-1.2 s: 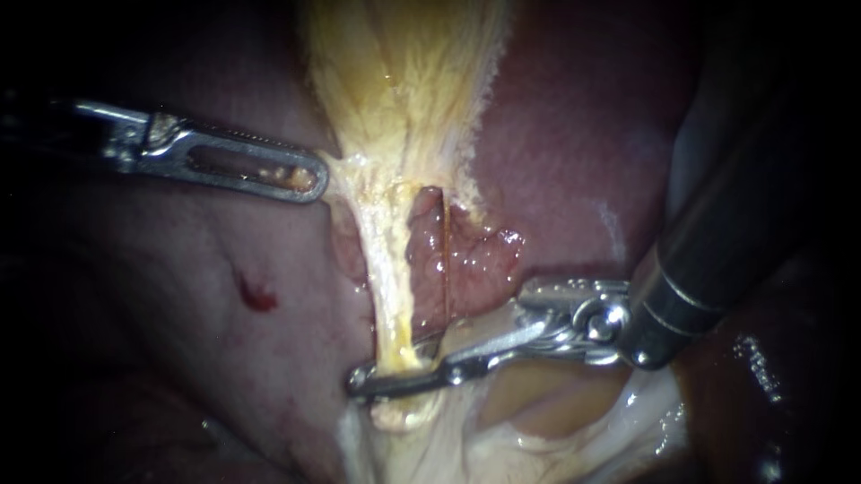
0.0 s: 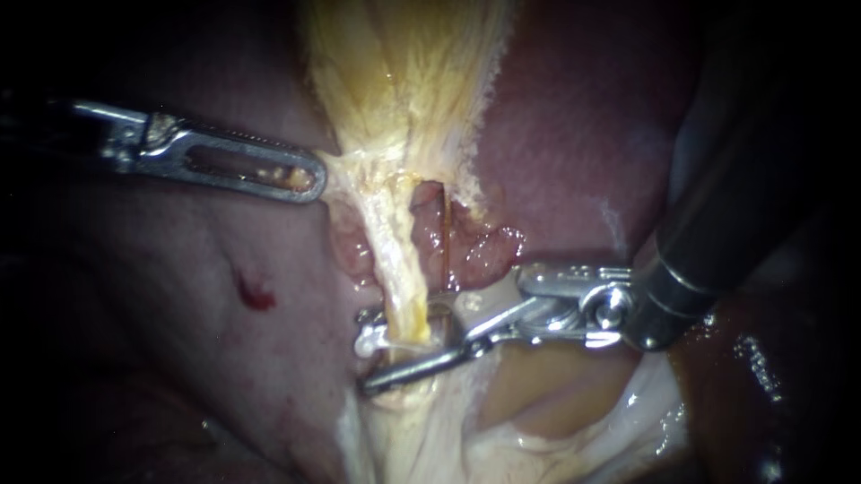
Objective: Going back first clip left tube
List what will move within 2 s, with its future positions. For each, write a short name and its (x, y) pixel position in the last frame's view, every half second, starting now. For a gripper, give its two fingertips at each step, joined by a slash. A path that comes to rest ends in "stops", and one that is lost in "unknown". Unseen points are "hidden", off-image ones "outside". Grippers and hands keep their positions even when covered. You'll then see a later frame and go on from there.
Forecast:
left gripper: (326, 180)/(321, 175) (324, 180)/(321, 175) (324, 181)/(321, 175) (350, 194)/(346, 188) (385, 212)/(381, 206)
right gripper: (358, 317)/(363, 389) (431, 273)/(437, 346) (501, 230)/(512, 311) (531, 211)/(542, 297) (529, 214)/(541, 300)

